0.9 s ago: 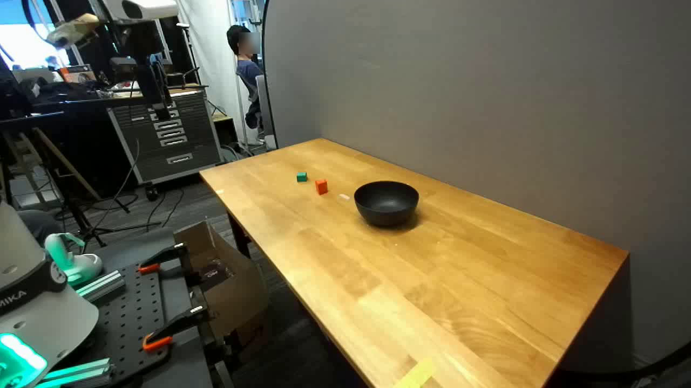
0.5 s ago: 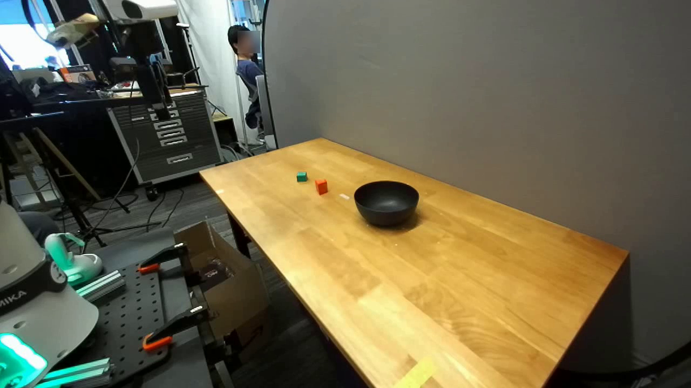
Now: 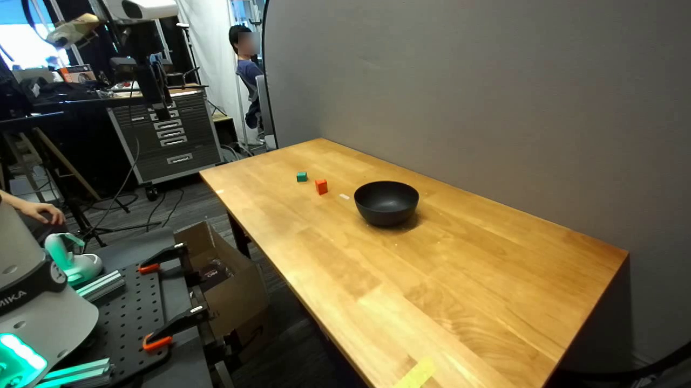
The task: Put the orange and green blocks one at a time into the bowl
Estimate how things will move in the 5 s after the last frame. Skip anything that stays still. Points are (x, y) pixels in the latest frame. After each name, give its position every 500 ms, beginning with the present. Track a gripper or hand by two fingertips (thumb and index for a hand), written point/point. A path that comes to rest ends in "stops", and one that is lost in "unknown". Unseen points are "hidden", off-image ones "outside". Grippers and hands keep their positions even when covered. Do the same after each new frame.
hand on the left: outside outside outside outside (18, 134)/(27, 140) (53, 133)/(63, 139) (88, 132)/(99, 138) (79, 133)/(90, 140) (49, 143)/(59, 150) (47, 147)/(56, 155) (22, 157)/(39, 167)
hand on the right: (46, 221)/(62, 222) (69, 215)/(81, 216) (62, 219)/(76, 217) (61, 219)/(75, 217) (64, 216)/(77, 216) stops
gripper: (167, 119)/(169, 104) (167, 119)/(169, 104) (167, 119)/(169, 104) (187, 125)/(187, 111) (230, 147)/(224, 134) (271, 165)/(259, 154) (306, 181)/(293, 170) (336, 188)/(322, 180) (341, 185)/(330, 179) (328, 187)/(321, 182) (330, 188)/(328, 186)

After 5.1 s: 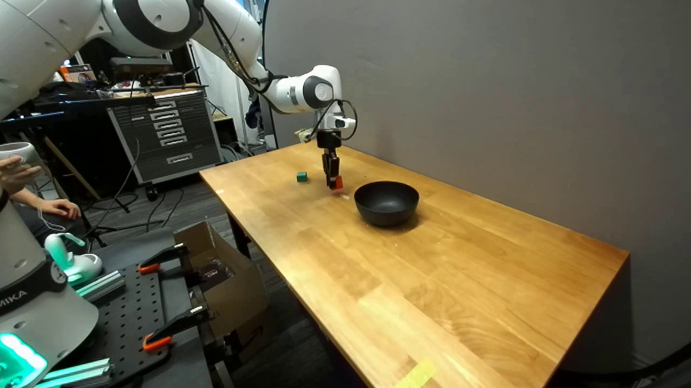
orange block: (336, 182) (363, 181) (387, 198) (392, 210) stops
green block: (302, 177) (302, 177) (302, 177) (302, 177) (302, 177) (302, 177) (311, 176) (345, 172) (370, 176) (385, 196) (392, 205)
hand on the left: (18, 158)/(37, 168) (38, 162)/(54, 171) (45, 153)/(56, 158) (44, 139)/(52, 144) (48, 137)/(57, 143) (46, 134)/(55, 140) (27, 140)/(41, 148) (18, 164)/(40, 170) (21, 174)/(46, 177) outside outside
hand on the right: (65, 213)/(78, 216) (65, 213)/(78, 216) (65, 213)/(78, 216) (65, 213)/(78, 216) (65, 213)/(78, 216) (65, 213)/(78, 216) (64, 213)/(77, 216) (64, 213)/(77, 216) (64, 214)/(77, 216) (63, 216)/(76, 217) (52, 219)/(67, 219)
gripper: (333, 187)/(331, 185) (364, 180)/(362, 180) (372, 184)/(369, 182) (327, 172)/(324, 164) (303, 173)/(300, 164) (301, 182)/(298, 174) (309, 180)/(307, 176) (348, 175)/(346, 173) (371, 180)/(370, 176) (376, 177)/(375, 170) (322, 164)/(319, 151)

